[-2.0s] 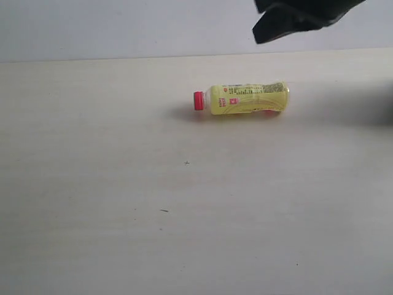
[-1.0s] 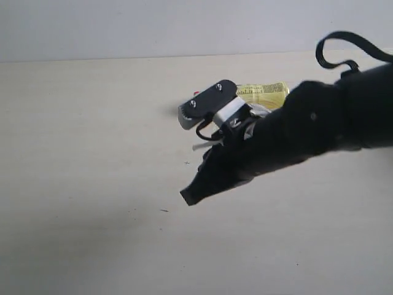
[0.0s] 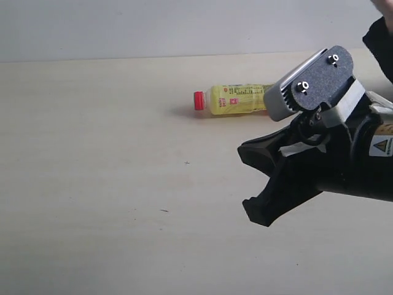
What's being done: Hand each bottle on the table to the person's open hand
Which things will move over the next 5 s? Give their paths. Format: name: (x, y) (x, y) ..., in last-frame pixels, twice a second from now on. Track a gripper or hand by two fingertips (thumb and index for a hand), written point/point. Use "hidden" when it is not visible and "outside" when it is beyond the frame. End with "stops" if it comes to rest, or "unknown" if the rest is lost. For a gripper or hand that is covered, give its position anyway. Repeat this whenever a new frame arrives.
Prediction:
person's hand: outside outside (279, 9)/(239, 21) (282, 7)/(242, 19) (286, 4)/(247, 16) (285, 5)/(246, 16) (280, 7)/(242, 18) (277, 8)/(236, 26) (274, 8)/(232, 32) (273, 6)/(230, 33) (273, 5)/(230, 35)
robot's right gripper: (240, 154)/(241, 153) (217, 112)/(217, 112) (259, 57)/(259, 57) (268, 82)/(268, 82) (263, 86)/(263, 86) (242, 86)/(242, 72) (235, 98)/(238, 63) (244, 102)/(242, 66) (243, 114)/(240, 79) (240, 119)/(237, 85) (239, 118)/(236, 91)

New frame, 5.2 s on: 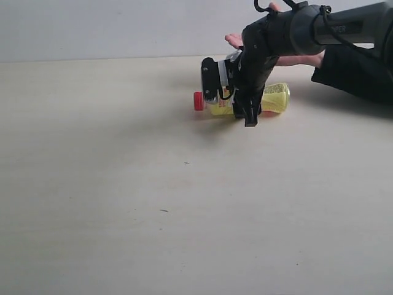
yellow bottle with red cap: (243, 100) (273, 40) (303, 26) (281, 51) (285, 49) (284, 49) (284, 40) (290, 12) hidden hidden hidden
person's hand: (273, 4)/(230, 35) (271, 11)/(229, 43) (270, 14)/(229, 49) (274, 17)/(229, 48) (277, 16)/(234, 40) (281, 17)/(246, 24) (284, 13)/(247, 21) (302, 1)/(265, 7) outside outside outside
robot's right gripper: (240, 118)/(237, 91) (227, 67)/(239, 35) (273, 25)/(309, 14) (255, 59)/(286, 49) (264, 51)/(295, 44) (262, 54)/(292, 47) (255, 52)/(301, 42) (281, 14)/(327, 5) outside (369, 48)/(370, 48) (369, 47)/(369, 47)

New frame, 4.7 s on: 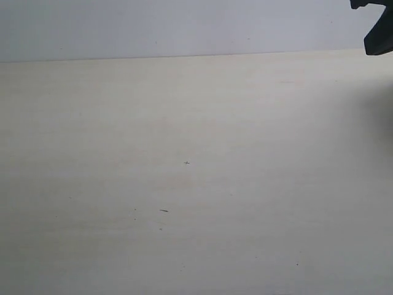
robot's right gripper: (369, 47)/(370, 47) (374, 39)/(374, 39) outside outside outside stops

